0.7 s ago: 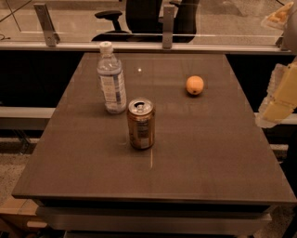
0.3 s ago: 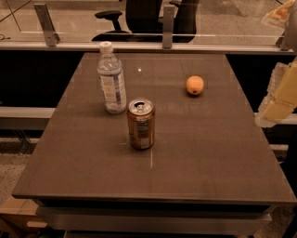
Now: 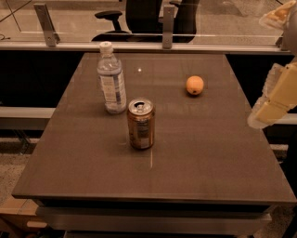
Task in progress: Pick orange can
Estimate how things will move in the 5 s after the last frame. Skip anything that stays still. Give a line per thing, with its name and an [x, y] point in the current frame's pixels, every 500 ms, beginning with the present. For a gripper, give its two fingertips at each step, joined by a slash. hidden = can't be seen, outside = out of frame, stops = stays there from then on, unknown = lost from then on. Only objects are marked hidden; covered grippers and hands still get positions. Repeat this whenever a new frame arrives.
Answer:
robot gripper: [251, 124]/[261, 21] [243, 138]/[263, 45] [230, 147]/[251, 64] [213, 154]/[231, 80] [199, 157]/[215, 86] [187, 157]/[201, 88] [177, 159]/[190, 93] [166, 157]/[177, 92] [157, 156]/[165, 91] [147, 156]/[152, 93] [135, 155]/[139, 99]

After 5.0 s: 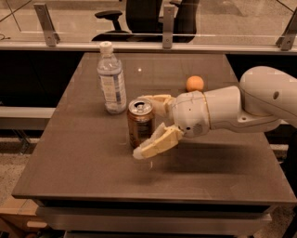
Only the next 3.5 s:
orange can: [141, 124] [138, 127] [135, 131] [131, 128] [127, 125] [121, 113] [116, 102] [112, 94]
robot gripper: [135, 155]/[139, 99] [132, 146]/[136, 104] [129, 137]/[133, 110] [124, 134]/[129, 106] [119, 132]/[125, 102] [112, 121]/[121, 89] [106, 110]/[116, 75] [101, 103]/[113, 66]

